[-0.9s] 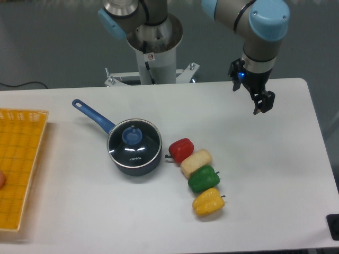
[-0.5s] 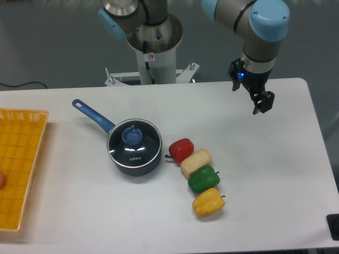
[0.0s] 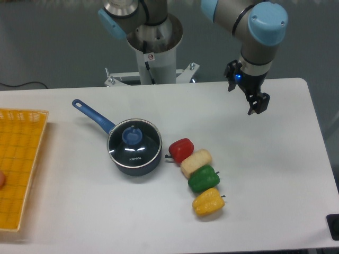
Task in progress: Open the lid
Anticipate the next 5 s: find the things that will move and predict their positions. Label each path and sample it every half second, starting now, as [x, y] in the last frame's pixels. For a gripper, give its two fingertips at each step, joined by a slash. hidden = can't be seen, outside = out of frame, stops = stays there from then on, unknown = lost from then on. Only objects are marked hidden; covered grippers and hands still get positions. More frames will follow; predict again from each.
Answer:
gripper: [251, 112]/[232, 90] [243, 110]/[225, 89] [207, 120]/[194, 96] [173, 126]/[163, 102] [154, 131]/[148, 108] [141, 142]/[135, 118] [137, 146]/[132, 121] [138, 148]/[133, 124] [135, 150]/[131, 125] stops

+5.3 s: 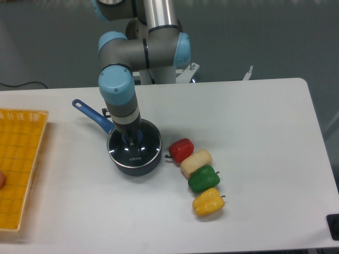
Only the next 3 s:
glass pot lid with blue knob: [135, 142] [135, 142] [134, 142] [134, 141] [136, 142] [138, 143] [151, 141]
gripper: [135, 151]/[131, 127] [135, 151]/[132, 128] [135, 149]/[132, 131] [135, 147]/[133, 133] [136, 147]/[133, 134] [137, 147]/[135, 136] [150, 145]/[147, 134]

